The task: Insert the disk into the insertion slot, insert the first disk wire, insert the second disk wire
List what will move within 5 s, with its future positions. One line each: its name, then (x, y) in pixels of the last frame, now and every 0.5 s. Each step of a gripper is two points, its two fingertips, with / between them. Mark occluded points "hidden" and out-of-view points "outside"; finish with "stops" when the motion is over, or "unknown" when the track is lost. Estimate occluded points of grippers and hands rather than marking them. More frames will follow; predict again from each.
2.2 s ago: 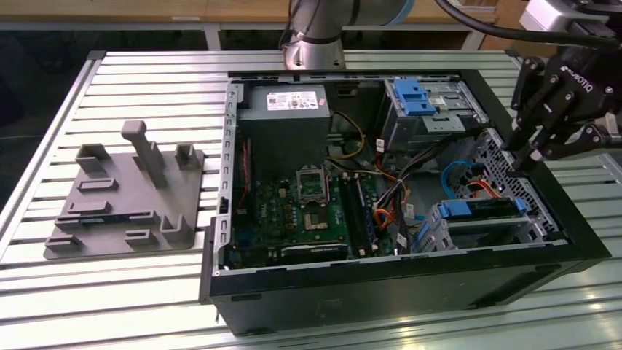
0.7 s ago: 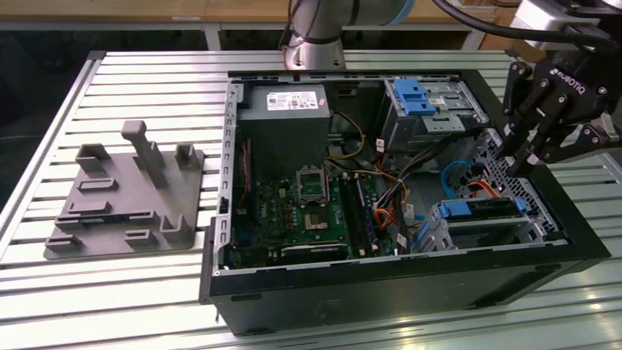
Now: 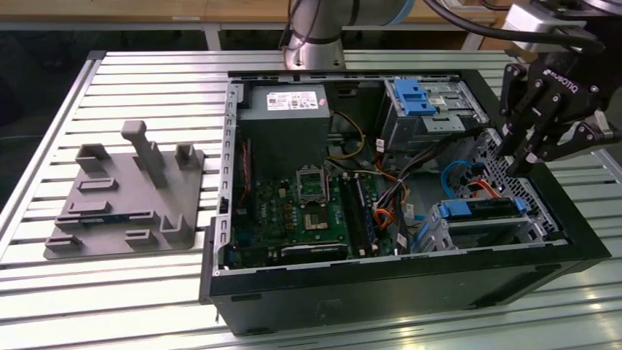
gripper: (503, 157)/(516, 173) (497, 152)/(509, 167) (483, 147)/(495, 161) (480, 152)/(493, 166) (478, 158)/(492, 171) (471, 163)/(485, 176) stops

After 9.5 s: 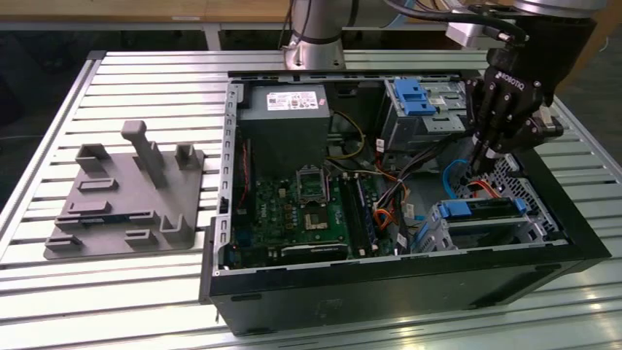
gripper: (476, 168)/(479, 171) (478, 168)/(480, 171) (483, 169)/(486, 172) (483, 172)/(486, 175) (484, 176)/(487, 179) (487, 182)/(490, 186) (486, 185)/(489, 189) stops

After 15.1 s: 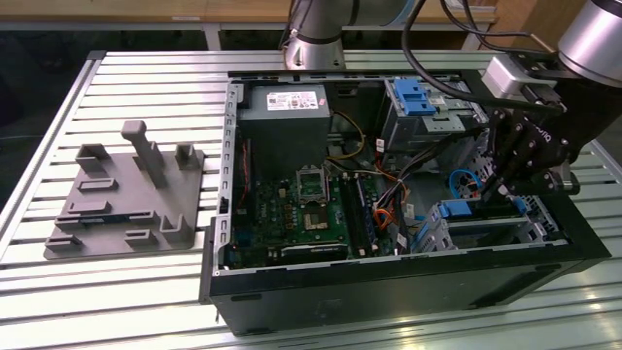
gripper: (488, 198)/(491, 202) (488, 199)/(490, 203) (487, 200)/(490, 204) (487, 201)/(489, 205) (486, 202)/(489, 206) (485, 204)/(487, 208) (489, 195)/(494, 203) (498, 184)/(503, 193) (502, 178)/(507, 187) (512, 170)/(514, 174) (516, 167)/(516, 167)

